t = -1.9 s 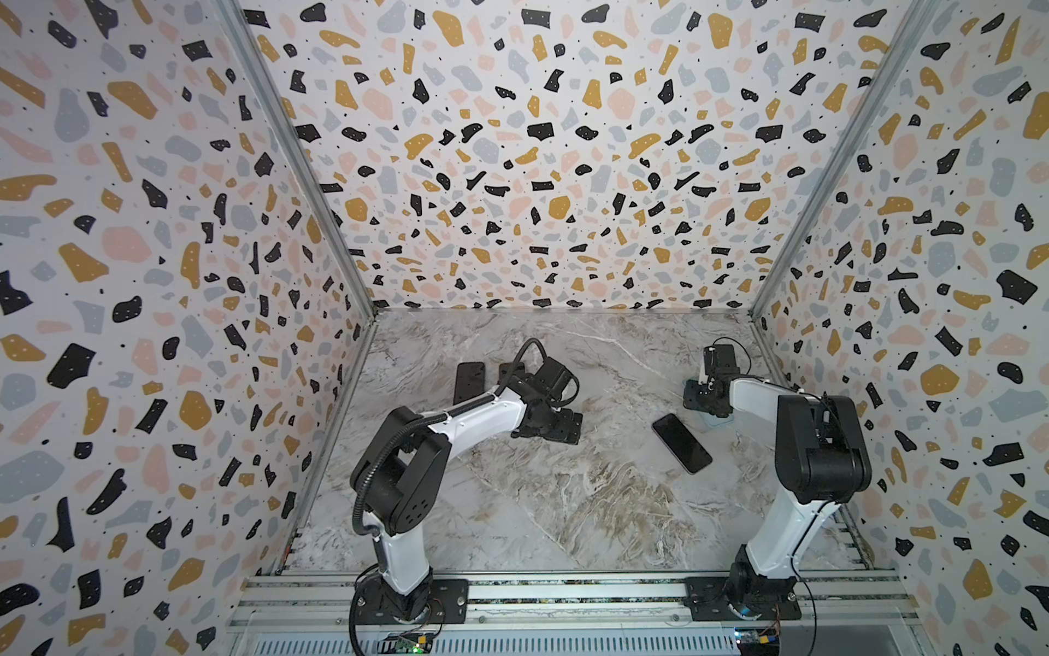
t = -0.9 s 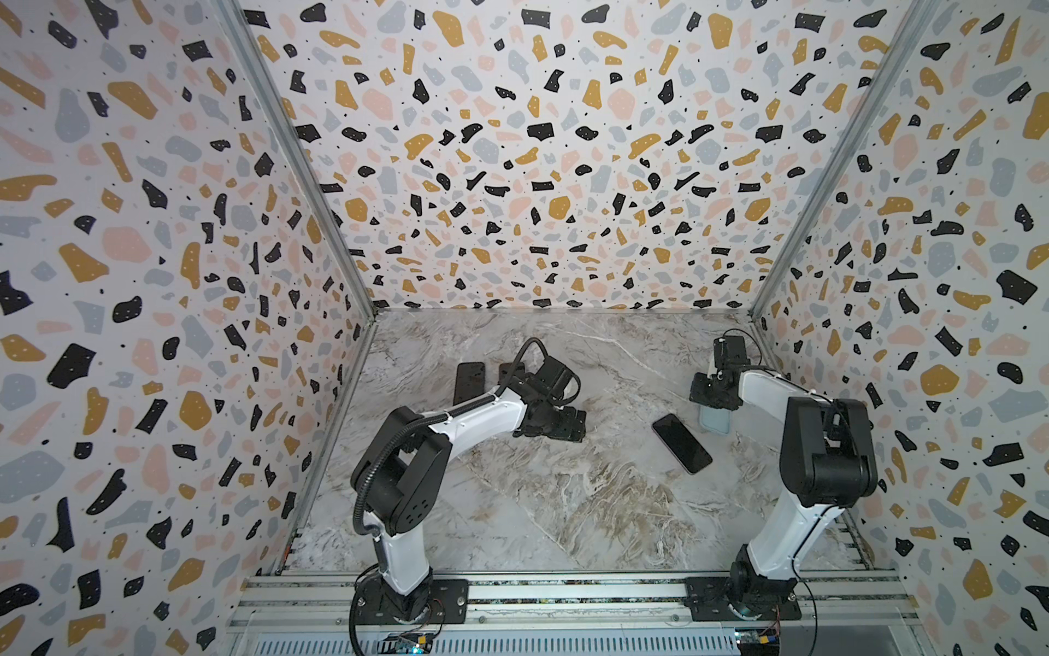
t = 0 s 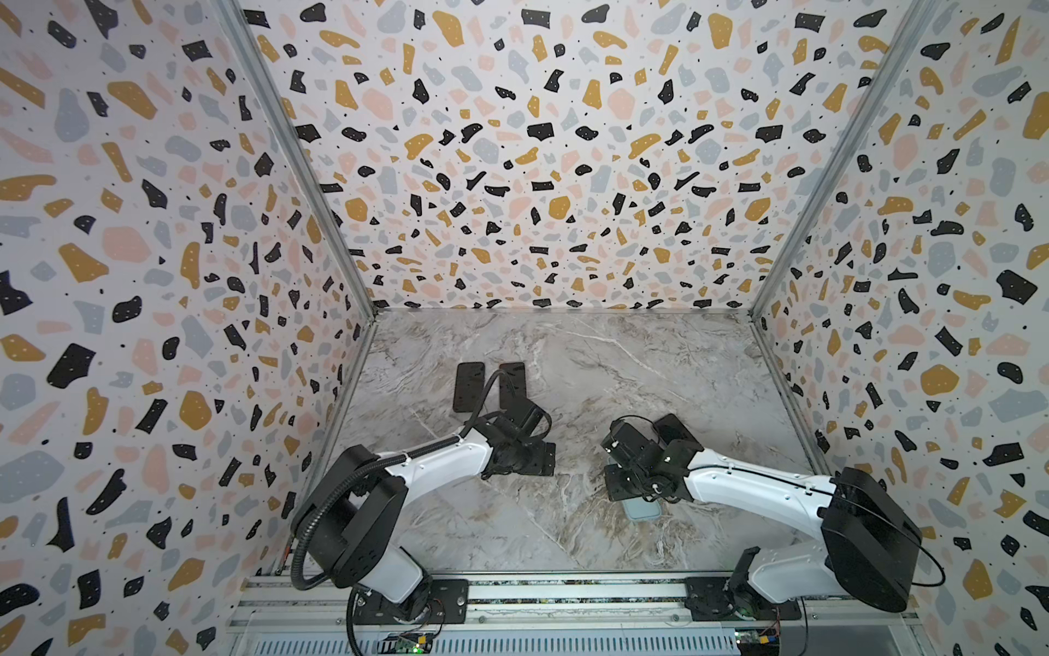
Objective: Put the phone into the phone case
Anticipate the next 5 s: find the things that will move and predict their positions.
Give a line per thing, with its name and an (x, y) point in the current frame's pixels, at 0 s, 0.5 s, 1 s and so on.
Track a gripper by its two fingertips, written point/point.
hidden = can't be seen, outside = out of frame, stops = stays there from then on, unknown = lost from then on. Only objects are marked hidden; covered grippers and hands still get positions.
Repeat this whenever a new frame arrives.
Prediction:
left gripper: (552, 474)/(554, 446) (551, 472)/(552, 444) (556, 477)/(558, 447) (569, 487)/(571, 459) (577, 494)/(579, 466) (576, 496)/(580, 467) (581, 491)/(586, 464) (588, 489)/(592, 463) stops
right gripper: (611, 474)/(616, 495) (603, 481)/(608, 503) (609, 481)/(615, 505) (625, 493)/(629, 519) (634, 501)/(637, 528) (638, 489)/(640, 515) (672, 424)/(671, 447) (674, 414)/(671, 435) (671, 425)/(670, 446) (656, 428)/(658, 451) (652, 429)/(653, 453)

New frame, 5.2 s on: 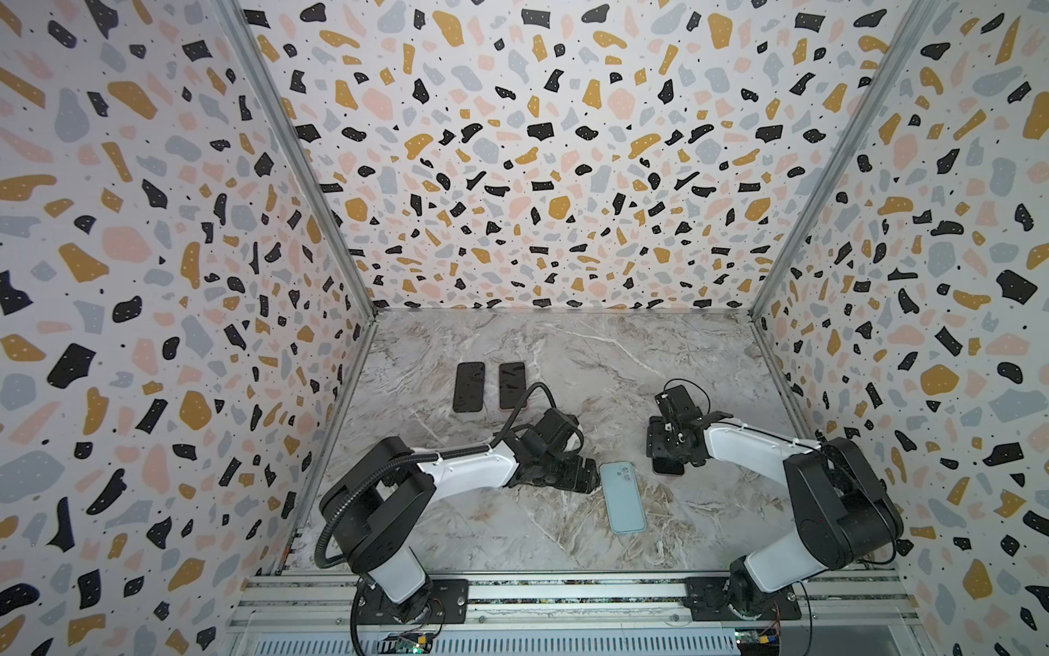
left gripper: (593, 490)/(597, 464) (621, 461)/(624, 437) (641, 443)/(638, 424) (641, 436)/(641, 420) (643, 436)/(642, 422) (644, 436)/(643, 423) (644, 434)/(644, 422) (642, 433)/(642, 421) (637, 426)/(639, 416) (634, 418)/(638, 410) (633, 416)/(637, 407)
right gripper: (651, 430)/(651, 454) (651, 440)/(652, 462) (654, 441)/(656, 464) (650, 443)/(654, 466) (648, 445)/(651, 467) (647, 446)/(651, 467) (648, 445)/(652, 466) (649, 440)/(652, 461) (666, 446)/(665, 465) (678, 457)/(672, 475) (677, 455)/(670, 470)

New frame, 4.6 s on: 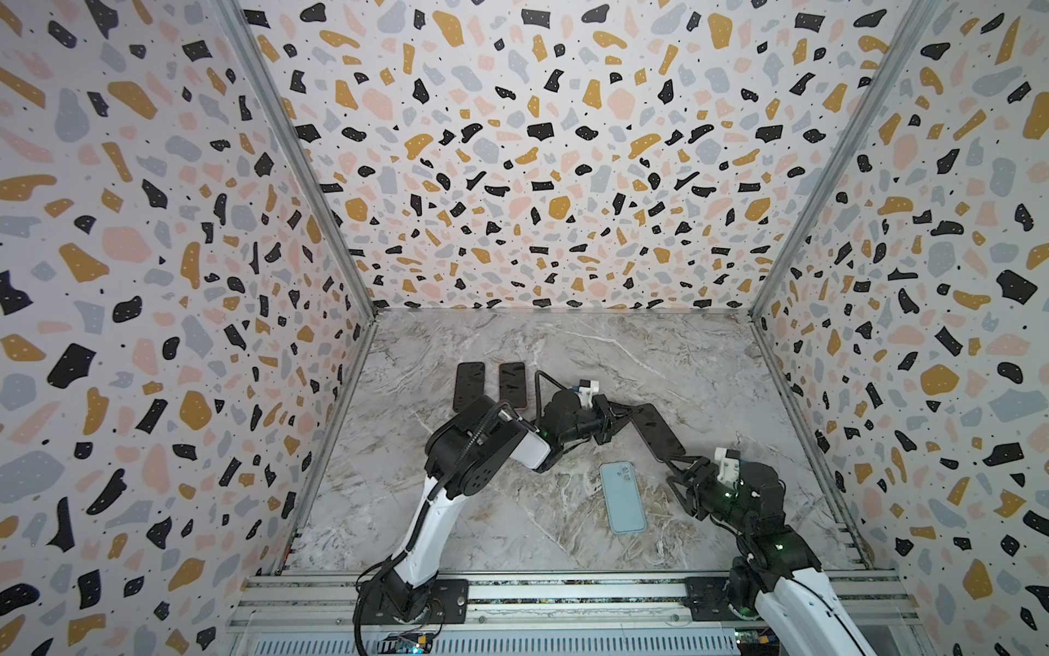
light blue phone case: (623, 497) (623, 497) (623, 497) (623, 497) (623, 497) (623, 497) (623, 497) (625, 495) (633, 488) (619, 482) (592, 477)
black phone: (657, 433) (656, 432) (655, 432) (656, 433) (664, 433) (662, 431) (661, 431) (660, 431) (658, 432) (648, 435) (626, 450)
left gripper: (634, 417)/(638, 408) (633, 415)/(636, 407) (631, 417)/(634, 408) (625, 423)/(630, 413) (608, 433)/(615, 420) (608, 467)/(621, 449) (610, 474)/(624, 457) (611, 479)/(626, 462) (607, 480)/(622, 462) (590, 481)/(602, 460) (564, 481)/(572, 457)
right gripper: (675, 461)/(669, 479) (678, 454)/(670, 468) (678, 450)/(671, 462) (680, 447)/(675, 457) (684, 440)/(679, 449) (684, 436)/(680, 446) (684, 437)/(681, 447) (685, 438)/(682, 448) (684, 438)/(681, 448) (676, 440)/(673, 450) (658, 450)/(655, 461)

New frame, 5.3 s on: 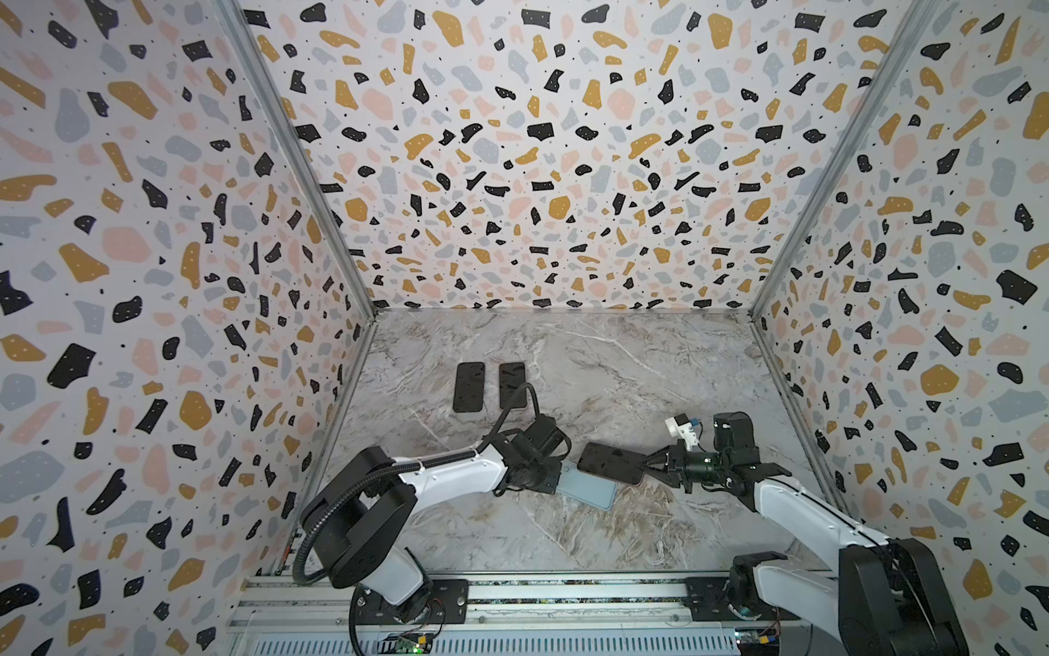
black phone: (611, 462) (605, 481) (601, 484) (596, 484) (593, 484) (591, 484) (588, 483) (584, 483) (580, 482) stops
right gripper: (644, 459)/(643, 471) (638, 471)/(636, 484) (633, 474)/(633, 485) (627, 474)/(627, 485) (624, 474)/(624, 485) (622, 474)/(622, 485) (619, 474)/(619, 485) (615, 474)/(615, 485) (611, 474)/(611, 485) stops

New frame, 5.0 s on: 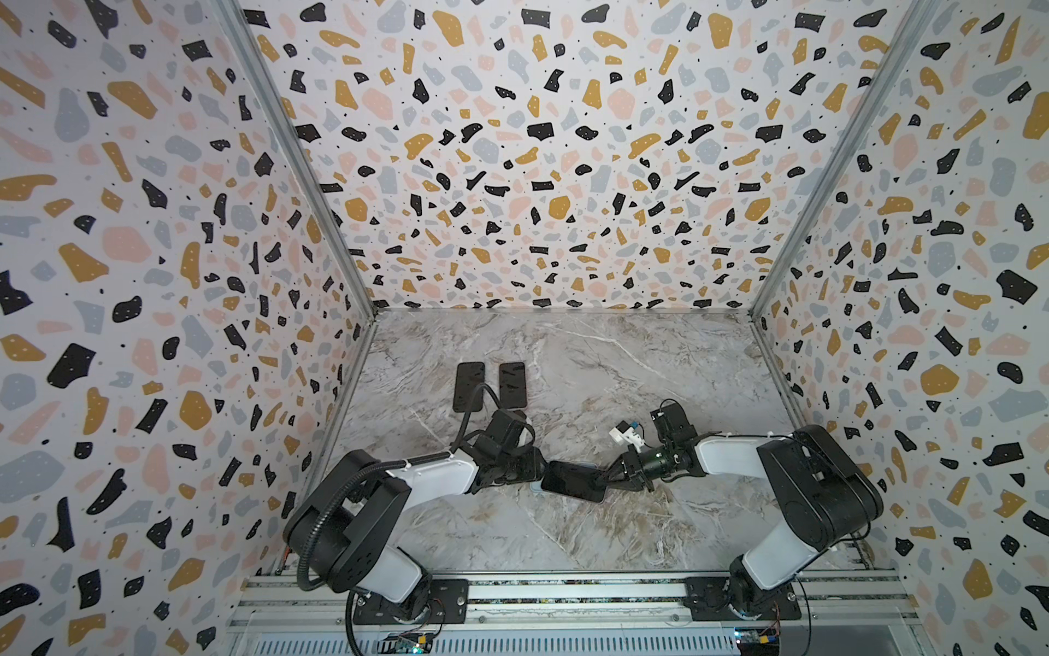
left gripper: (539, 481)/(544, 462) (541, 481)/(546, 461) (538, 483)/(543, 463) (537, 484)/(542, 464) (537, 484)/(542, 464) (536, 484)/(541, 464) (535, 485)/(540, 466) (536, 489)/(541, 469) (543, 500)/(548, 480) (550, 511)/(556, 490) (558, 508)/(560, 486)

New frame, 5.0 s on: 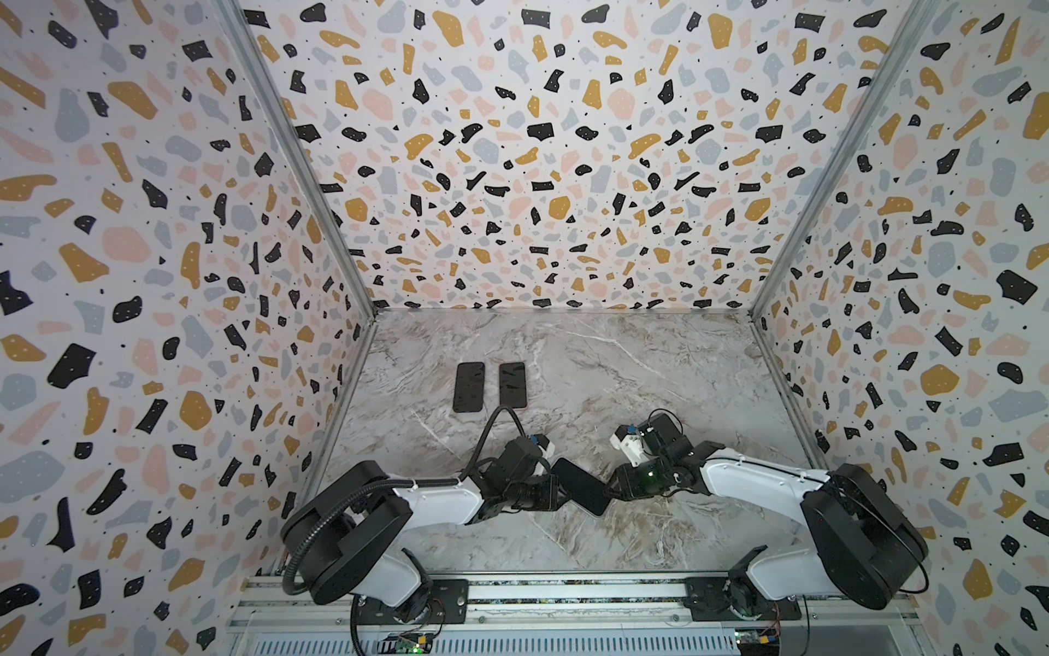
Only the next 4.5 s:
right gripper: (610, 482)/(620, 499) (603, 493)/(614, 513) (591, 500)/(604, 523) (581, 494)/(593, 519) (577, 492)/(590, 517) (581, 495)/(594, 519) stops

